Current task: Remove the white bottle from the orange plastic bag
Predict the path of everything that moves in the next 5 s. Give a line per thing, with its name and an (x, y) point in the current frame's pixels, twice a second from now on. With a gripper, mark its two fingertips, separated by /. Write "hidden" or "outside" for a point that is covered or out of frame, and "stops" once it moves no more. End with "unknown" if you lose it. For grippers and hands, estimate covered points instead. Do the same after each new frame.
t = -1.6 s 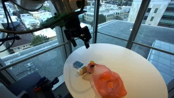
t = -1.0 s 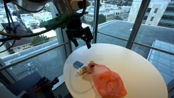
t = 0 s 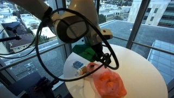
gripper: (106, 67)/(95, 61) (107, 72)/(98, 64) (110, 75)/(101, 66) (111, 75)/(102, 66) (109, 77)/(100, 68) (109, 80)/(100, 70) (110, 84)/(102, 74) (111, 89)/(103, 78) (113, 95)/(104, 83) (113, 97)/(105, 85) (112, 96)/(104, 84)

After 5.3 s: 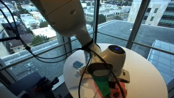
orange plastic bag: (108, 82) (109, 82) (109, 82) (108, 83) (108, 83) (108, 83) (109, 80) (110, 78) (114, 78) (117, 77) (113, 78)
gripper: (112, 96)/(104, 84) (114, 94)/(106, 82) (113, 94)/(106, 82) (113, 96)/(106, 84) (112, 96)/(106, 86) (112, 92)/(108, 86) (115, 86)/(110, 80) (116, 77)/(111, 72) (118, 74)/(113, 68) (122, 72)/(117, 67) (112, 74)/(107, 68)

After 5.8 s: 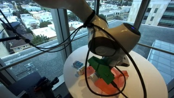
orange plastic bag: (108, 79) (107, 79) (108, 79) (108, 79) (108, 79) (110, 78) (111, 77) (120, 76) stops
white bottle: (97, 75) (94, 78) (89, 84) hidden hidden hidden (87, 86) (95, 83) stops
gripper: (100, 78)/(96, 72) (97, 80)/(92, 75) (94, 86)/(89, 80) (92, 90)/(87, 85) (90, 92)/(85, 86) (89, 89)/(84, 84) (92, 86)/(87, 82) (101, 85)/(96, 81) (100, 84)/(95, 80) (99, 83)/(94, 79) (102, 83)/(93, 77)

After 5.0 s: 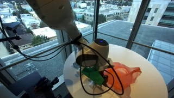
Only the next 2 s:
gripper: (102, 83)/(93, 77) (104, 85)/(94, 77) (104, 79)/(94, 70) (103, 66)/(93, 60) (97, 61)/(87, 55)

